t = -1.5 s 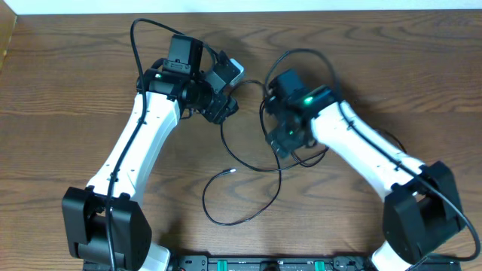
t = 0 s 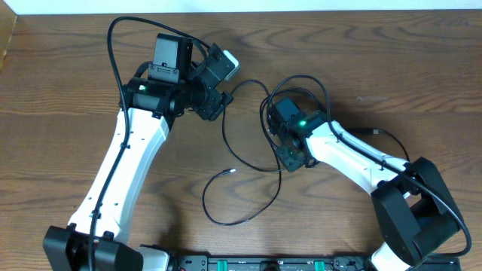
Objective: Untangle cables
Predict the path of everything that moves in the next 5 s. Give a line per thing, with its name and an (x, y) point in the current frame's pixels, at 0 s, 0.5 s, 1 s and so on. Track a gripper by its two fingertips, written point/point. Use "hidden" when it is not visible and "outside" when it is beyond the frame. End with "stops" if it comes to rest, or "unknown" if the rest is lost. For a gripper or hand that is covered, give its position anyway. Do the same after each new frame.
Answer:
long black cable: (270, 148) (271, 142) (272, 137) (278, 129) (288, 128) (297, 126) (298, 126) (299, 126) (299, 127) stops
robot's left gripper: (215, 77)/(233, 97) (215, 77)/(233, 97) (215, 78)/(232, 98) (215, 79)/(232, 99) (215, 80)/(232, 100) (225, 104)/(240, 122) (259, 162)/(265, 182) (264, 176)/(268, 197) (281, 185)/(282, 207) (275, 162)/(279, 183) (245, 120)/(257, 137)
robot's right gripper: (289, 161)/(299, 154) (291, 156)/(291, 156) (300, 82)/(300, 82) (343, 20)/(343, 20) outside (438, 11)/(438, 11) (443, 13)/(443, 13) (443, 17)/(443, 17) (442, 19)/(442, 19) (438, 23)/(438, 23) (470, 19)/(470, 19)

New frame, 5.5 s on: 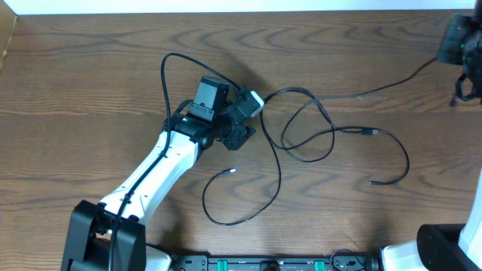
long black cable: (309, 135) (301, 142) (292, 148) (295, 157) stops
robot's right gripper: (474, 36)/(474, 36) (388, 75)/(388, 75) (326, 107)/(356, 101) (315, 135)/(325, 132) (295, 141)/(322, 125) (298, 146)/(317, 119) (299, 153)/(313, 126) (299, 139)/(303, 132) (299, 134)/(299, 134) (303, 132)/(303, 132) (302, 130)/(312, 120)

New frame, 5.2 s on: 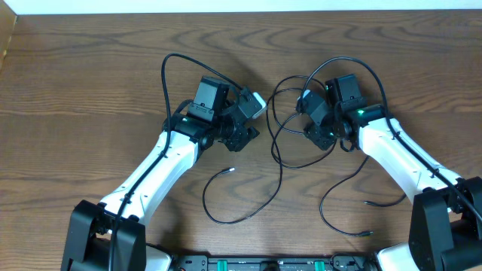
long black cable: (295, 158) (295, 158) (295, 158) (295, 158) (295, 158) (295, 158) (295, 158) (295, 158) (295, 158) (295, 156) (292, 147)
short black USB cable: (336, 135) (336, 135) (336, 135) (336, 135) (336, 135) (336, 135) (336, 135) (337, 138) (340, 143) (339, 139) (337, 120)
robot's right gripper: (306, 134)/(316, 124) (323, 138)/(333, 127) (320, 141)/(329, 131) (319, 151)/(329, 140) (317, 146)/(327, 134) (314, 143)/(324, 131) (315, 144)/(325, 132) (312, 142)/(320, 134) (314, 139)/(314, 139) (317, 134)/(317, 134) (337, 86)/(337, 86)

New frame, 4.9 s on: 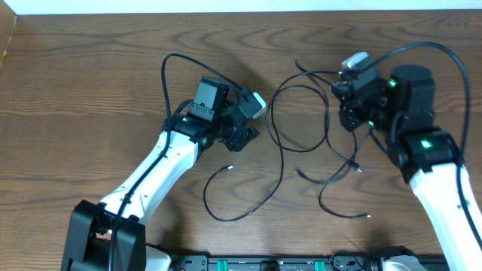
short black USB cable: (337, 120) (334, 116) (318, 136) (321, 148) stops
robot's left gripper: (246, 114)/(259, 132) (246, 115)/(258, 133) (250, 120)/(261, 138) (254, 123)/(265, 141) (254, 121)/(265, 140) (254, 121)/(265, 140) (254, 121)/(265, 140) (254, 121)/(265, 140) (254, 121)/(265, 140) (253, 119)/(264, 137) (250, 117)/(262, 135)
robot's right gripper: (334, 88)/(334, 88) (344, 78)/(344, 78) (360, 72)/(360, 72) (363, 76)/(363, 76) (331, 116)/(354, 105) (318, 136)/(332, 131) (305, 148)/(317, 143) (291, 148)/(312, 136) (283, 136)/(304, 122) (277, 141)/(299, 126) (280, 147)/(297, 134)

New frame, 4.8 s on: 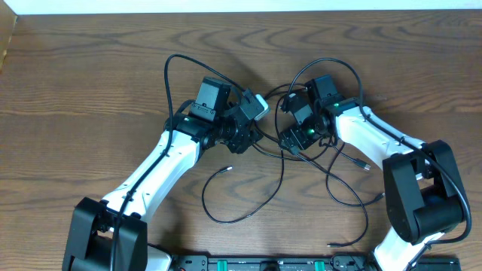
long black cable: (289, 149) (289, 149) (289, 149) (289, 149) (283, 140) stops
short black USB cable: (318, 149) (318, 149) (316, 146) (327, 87) (368, 67) (384, 62) (406, 75) (457, 110) (476, 133) (473, 152) (471, 168)
robot's right gripper: (280, 144)/(299, 130) (281, 150)/(297, 139) (287, 141)/(287, 141) (312, 43)/(312, 43) outside outside outside outside outside outside outside

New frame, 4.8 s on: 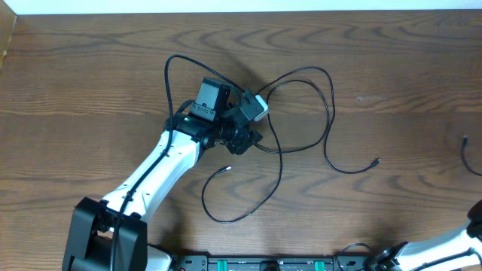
short black USB cable: (471, 163) (470, 176) (468, 190) (468, 210) (471, 233) stops
robot's right gripper: outside outside outside outside (393, 60)/(432, 58) (334, 129)/(354, 108) (316, 116)/(336, 92) (304, 105)/(330, 86) (314, 97)/(341, 79) (314, 96)/(336, 82) (319, 94)/(319, 94)

